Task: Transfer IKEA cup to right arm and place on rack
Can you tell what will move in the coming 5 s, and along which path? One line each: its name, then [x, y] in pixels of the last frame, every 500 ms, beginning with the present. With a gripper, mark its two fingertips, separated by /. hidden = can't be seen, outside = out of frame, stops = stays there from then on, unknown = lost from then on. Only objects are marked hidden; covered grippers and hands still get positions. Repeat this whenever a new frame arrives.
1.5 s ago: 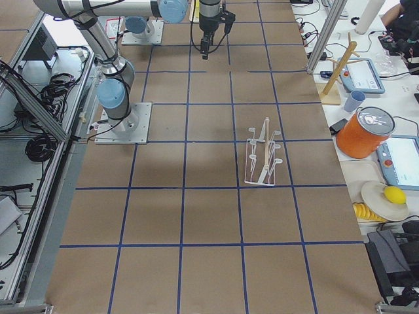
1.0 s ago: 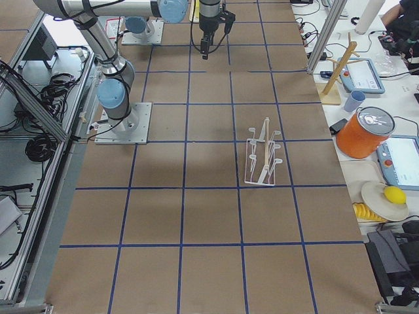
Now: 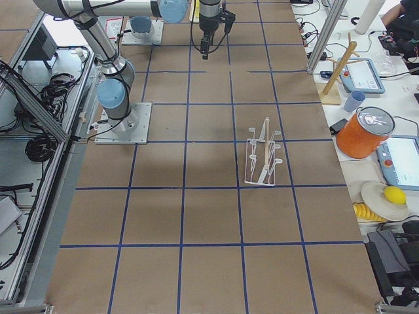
robot's right gripper: [210, 46]/[205, 59] [211, 46]/[206, 59] [211, 46]/[205, 59] [210, 46]/[205, 59] [210, 46]/[205, 59] [210, 46]/[205, 60] [210, 48]/[205, 61] [211, 42]/[206, 57] [219, 24]/[211, 41] [231, 8]/[218, 25] outside/[223, 11]

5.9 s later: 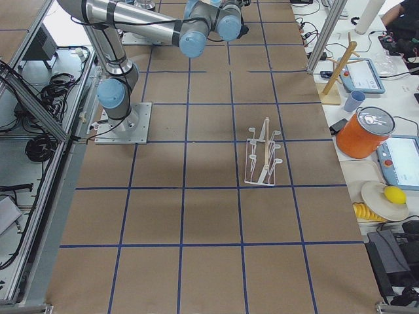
robot's right gripper: outside/[224, 5] outside/[220, 0] outside outside outside outside outside outside outside stops

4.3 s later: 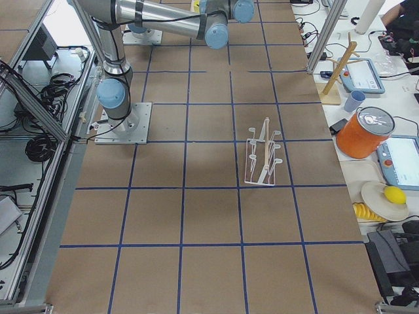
white cup: hidden hidden hidden hidden hidden hidden hidden hidden hidden [251, 59] [265, 82]
robot's right gripper: outside outside outside outside outside outside outside/[256, 0] outside/[257, 14] [250, 31]/[245, 45] [254, 53]/[250, 65] [269, 74]/[267, 86]

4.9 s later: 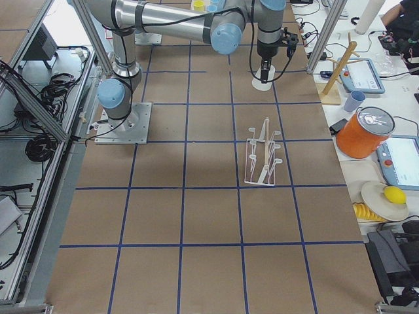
white cup: [263, 78] [272, 95] [281, 111] [282, 118] [283, 126] [282, 131] [280, 134] [278, 138] stops
robot's right gripper: [266, 69]/[264, 81] [277, 88]/[276, 100] [284, 103]/[283, 116] [288, 113]/[287, 126] [287, 120]/[286, 133] [285, 121]/[284, 134] [283, 122]/[281, 135] [281, 123]/[279, 137] [280, 120]/[278, 137] [279, 105]/[277, 123] [266, 72]/[263, 89]

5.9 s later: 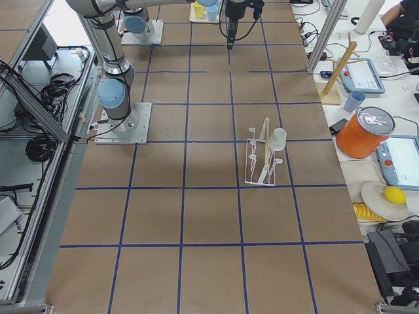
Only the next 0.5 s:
robot's right gripper: [232, 36]/[230, 49] [214, 38]/[212, 51]

